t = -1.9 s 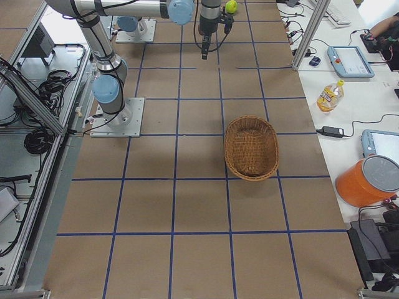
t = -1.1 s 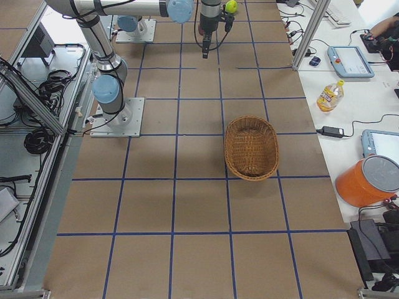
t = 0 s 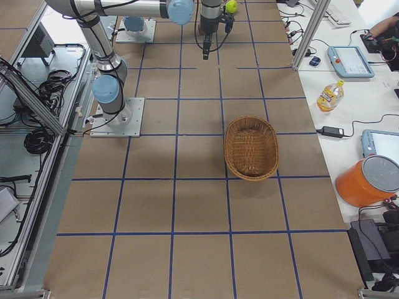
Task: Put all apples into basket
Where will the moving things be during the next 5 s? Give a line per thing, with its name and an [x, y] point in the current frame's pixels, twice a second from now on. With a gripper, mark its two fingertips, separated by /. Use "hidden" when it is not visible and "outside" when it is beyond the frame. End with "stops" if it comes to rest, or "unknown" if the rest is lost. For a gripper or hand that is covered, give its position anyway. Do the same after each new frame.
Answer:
red-yellow apple: [204, 29] [204, 29] hidden hidden hidden [217, 47] [216, 52] [215, 59] [215, 66] stops
robot's left gripper: [207, 6]/[207, 13] [205, 17]/[205, 24] [204, 23]/[205, 29] [205, 24]/[205, 31] [209, 22]/[209, 27] [219, 36]/[220, 42] [217, 58]/[218, 64] [217, 57]/[219, 64] [220, 31]/[222, 39] [218, 3]/[219, 10] outside/[211, 1]
robot's right gripper: [208, 47]/[206, 59] [207, 47]/[205, 59] [206, 48]/[204, 60] [206, 48]/[204, 60] [206, 48]/[204, 61] [206, 49]/[204, 61] [206, 50]/[204, 62] [206, 50]/[204, 62] [213, 52]/[210, 64] [220, 52]/[217, 63] [220, 53]/[219, 64]

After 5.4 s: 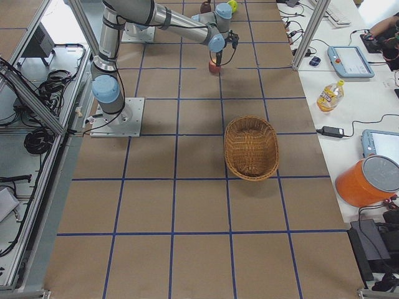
red-yellow apple: [214, 67] [215, 66] [217, 64] [221, 65] [236, 73] [243, 100] [249, 131] [250, 145] stops
dark red apple: [206, 9] [206, 9] [206, 9] [207, 8] [211, 7] [215, 23] [219, 42] [219, 57] [219, 63] stops
robot's left gripper: outside/[209, 2] [208, 0]/[207, 5] [207, 4]/[206, 9] [205, 5]/[204, 10] [210, 3]/[209, 7] [220, 14]/[218, 19] [223, 39]/[223, 44] [219, 54]/[220, 60] [219, 57]/[221, 64] [225, 31]/[227, 37] [228, 4]/[227, 11]
robot's right gripper: [218, 55]/[217, 65] [216, 58]/[216, 69] [215, 61]/[215, 71] [222, 57]/[221, 66] [239, 66]/[237, 76] [245, 95]/[246, 107] [252, 130]/[253, 142] [250, 140]/[252, 153] [249, 140]/[250, 153] [250, 125]/[252, 140] [245, 80]/[243, 94]

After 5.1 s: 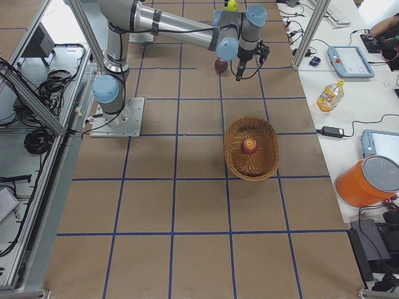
dark red apple: [221, 65] [221, 65] [221, 65] [221, 65] [221, 65] [229, 69] [239, 74] [249, 99] [250, 129] [251, 157] [252, 162]
green apple: [231, 6] hidden hidden hidden [231, 6] [229, 10] [225, 15] hidden hidden [224, 65] [224, 65]
robot's left gripper: outside/[226, 6] outside/[225, 1] outside/[228, 4] [234, 4]/[229, 9] [234, 4]/[229, 8] [231, 4]/[227, 7] [227, 14]/[225, 18] [229, 35]/[230, 41] [228, 55]/[229, 62] [225, 58]/[227, 66] [227, 40]/[229, 48]
robot's right gripper: [242, 68]/[238, 81] [234, 51]/[227, 61] [228, 51]/[221, 60] [226, 55]/[218, 63] [223, 59]/[217, 66] [226, 58]/[220, 65] [240, 64]/[234, 72] [249, 92]/[246, 103] [246, 121]/[246, 134] [250, 150]/[252, 163] [251, 154]/[252, 168]

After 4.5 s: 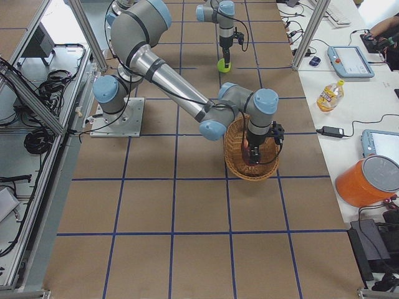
robot's left gripper: [225, 59]/[227, 66] [227, 42]/[229, 50] [223, 13]/[224, 21] outside outside stops
robot's right gripper: [250, 149]/[251, 163] [251, 154]/[252, 168] [252, 155]/[253, 169] [253, 152]/[254, 168] [250, 121]/[249, 137] [246, 70]/[241, 82] [235, 50]/[230, 59] [231, 51]/[227, 60] [228, 55]/[224, 64] stops

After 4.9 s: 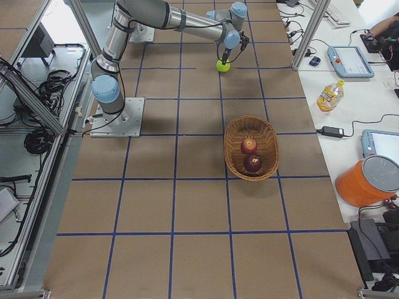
green apple: [223, 65] [224, 65] [225, 65] [226, 65] [232, 79] [239, 94] [246, 109] [249, 116] [251, 123] [253, 129] [254, 130]
robot's right gripper: [227, 55]/[223, 64] [225, 57]/[221, 66] [222, 63]/[218, 71] [226, 62]/[222, 70] [233, 55]/[229, 64] [243, 74]/[242, 84] [245, 103]/[246, 117] [252, 119]/[253, 133] [249, 122]/[250, 135] [245, 119]/[247, 133] [236, 97]/[236, 112]

